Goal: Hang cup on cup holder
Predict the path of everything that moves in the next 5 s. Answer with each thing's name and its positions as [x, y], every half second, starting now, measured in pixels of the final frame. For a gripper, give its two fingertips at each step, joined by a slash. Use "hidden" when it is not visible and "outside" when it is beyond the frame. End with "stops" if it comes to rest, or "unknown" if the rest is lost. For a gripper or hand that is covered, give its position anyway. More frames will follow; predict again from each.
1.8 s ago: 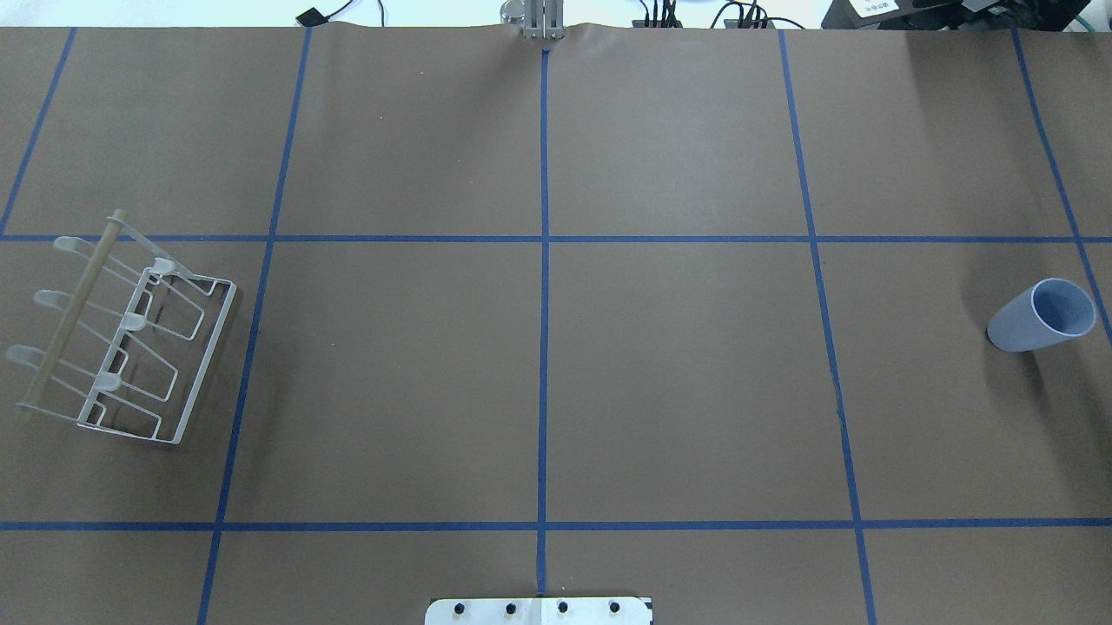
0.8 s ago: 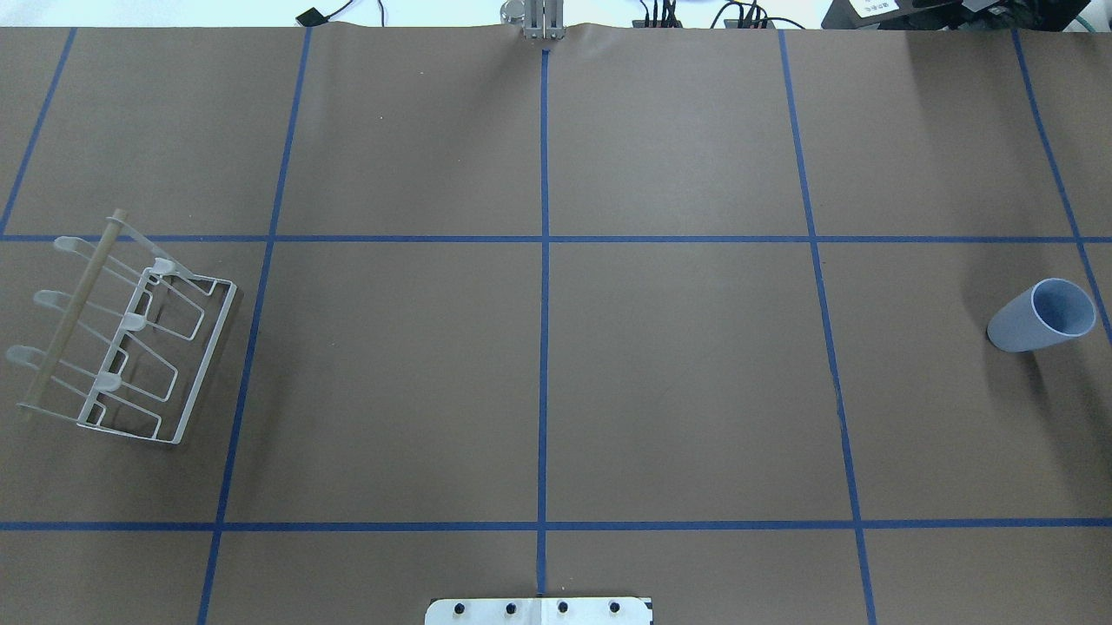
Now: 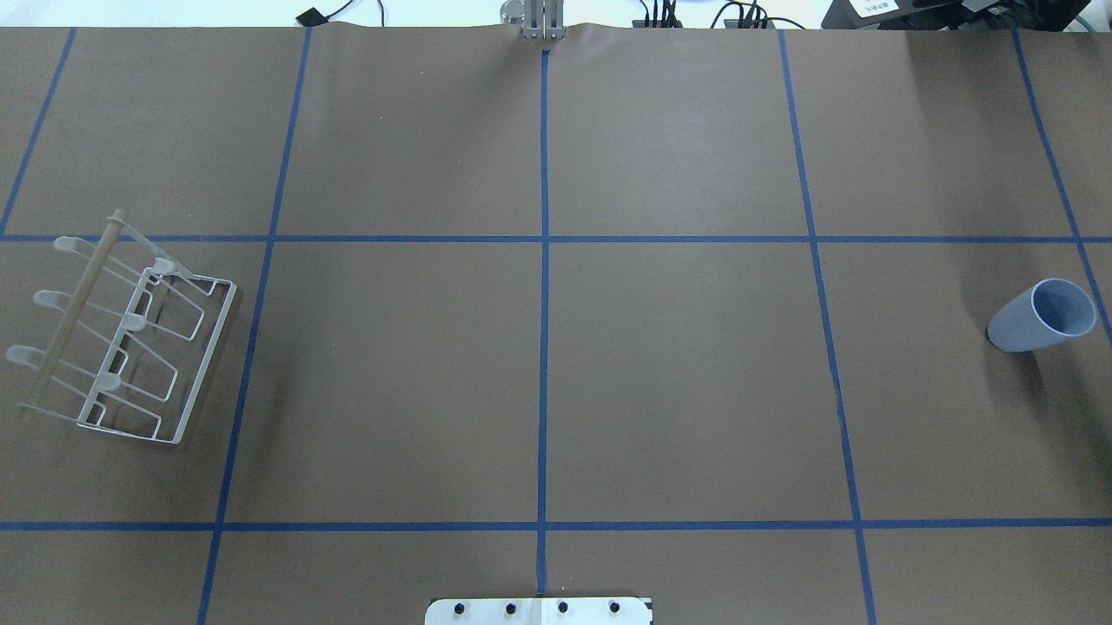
light blue cup: [1041, 316] [1041, 316] [1041, 316] [1041, 316] [1038, 313] [1035, 309] [1021, 304] [988, 269] [954, 213] [930, 180] [904, 166]
robot's right gripper: outside outside [1104, 273]/outside [1076, 296]/outside [1071, 311]/outside [1076, 307]/[1084, 305] [1055, 300]/[1057, 299] [1027, 269]/[1029, 268] [994, 210]/[995, 210] [974, 183]/[976, 184] [950, 181]/[951, 182]

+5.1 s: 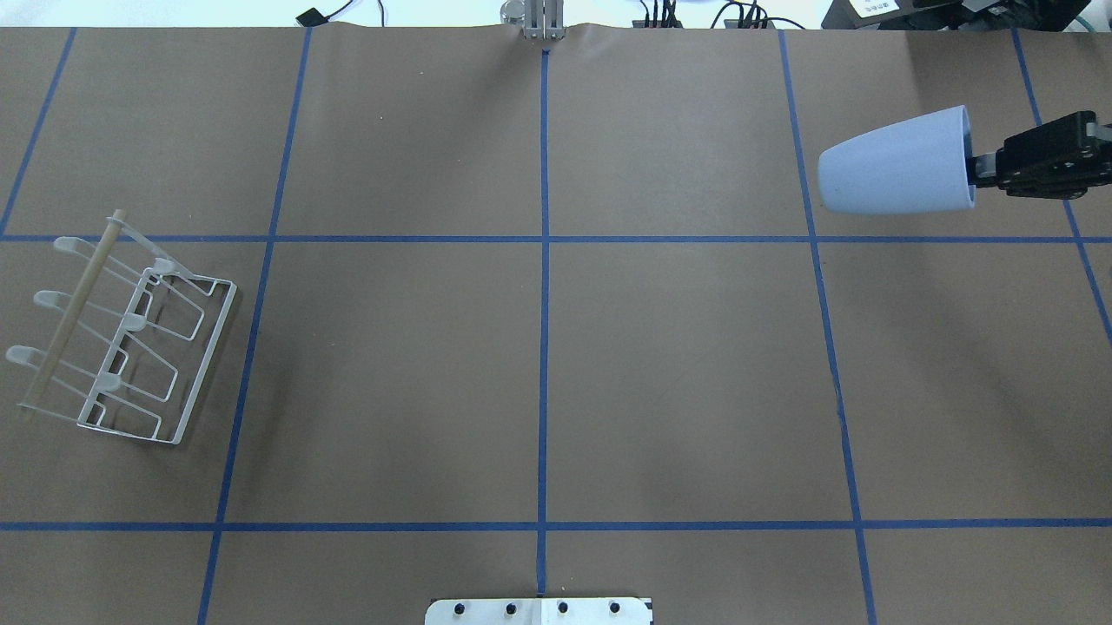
light blue cup: [900, 165] [828, 179] [732, 203] [644, 244] [600, 255] [581, 252] [579, 251] stops
robot's left gripper: outside [76, 86]/[72, 43] [267, 117]/[237, 43] [420, 183]/[382, 97] [471, 221]/[439, 134] [497, 253]/[467, 169] [507, 268]/[477, 183] [516, 284]/[488, 200] [521, 292]/[492, 209] [528, 299]/[503, 222] [529, 299]/[506, 225]
robot's right gripper: [944, 180]/[945, 182] [869, 197]/[868, 199] [770, 219]/[769, 221] [674, 273]/[673, 275] [639, 281]/[638, 283] [625, 279]/[625, 281] [623, 275]/[623, 278] [619, 282]/[618, 284] [616, 279]/[616, 282] stops

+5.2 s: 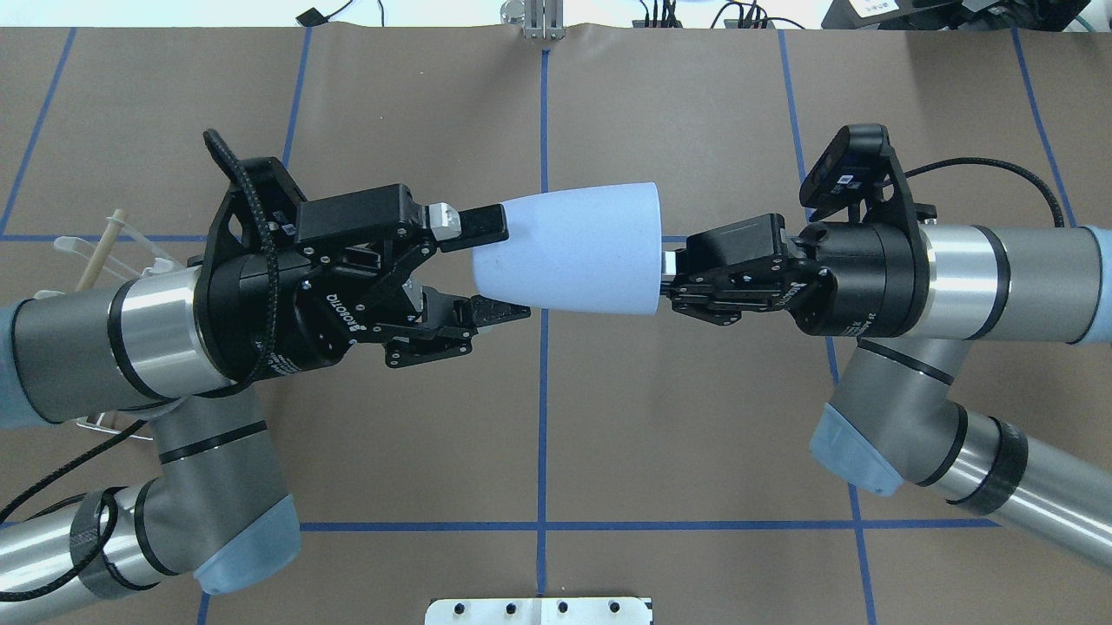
light blue cup: [570, 250] [572, 258] [563, 260] [535, 248] [499, 190] [459, 139] [388, 116] [294, 149] [199, 182] [152, 229] [149, 241]
robot's left gripper: [530, 299]/[508, 227] [536, 307]/[519, 247] [533, 324]/[518, 266] [503, 314]/[489, 260] [461, 233]/[455, 178] [422, 165]/[438, 117] [342, 126]/[382, 93] [209, 117]/[267, 106] [131, 164]/[197, 170] [104, 209]/[170, 220] [100, 225]/[164, 236]
robot's right gripper: [614, 275]/[614, 277] [603, 275]/[599, 294] [637, 264]/[620, 314] [689, 232]/[668, 285] [822, 123]/[802, 179] [915, 72]/[936, 106] [998, 103]/[1047, 117] [1071, 173]/outside outside outside outside

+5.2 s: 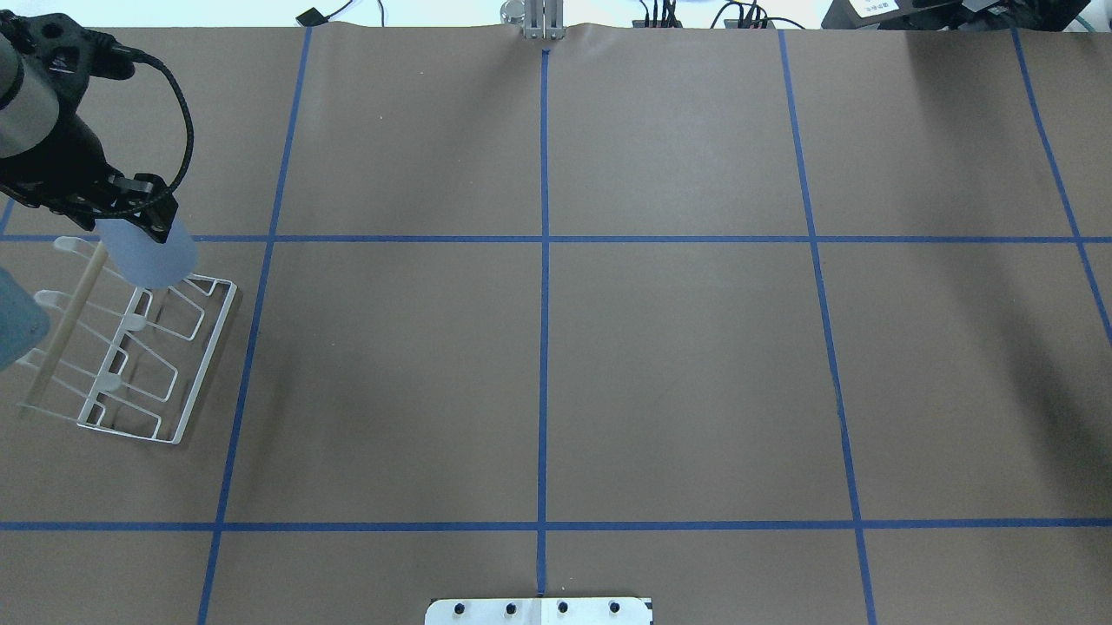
light blue cup: [148, 245] [152, 249] [164, 254] [175, 266] [194, 284] stops
robot's left gripper: [101, 225]/[165, 237] [106, 228]/[168, 240] [125, 234]/[184, 245] [131, 245]/[188, 255] [109, 243]/[186, 258] outside/[48, 200] outside outside stops

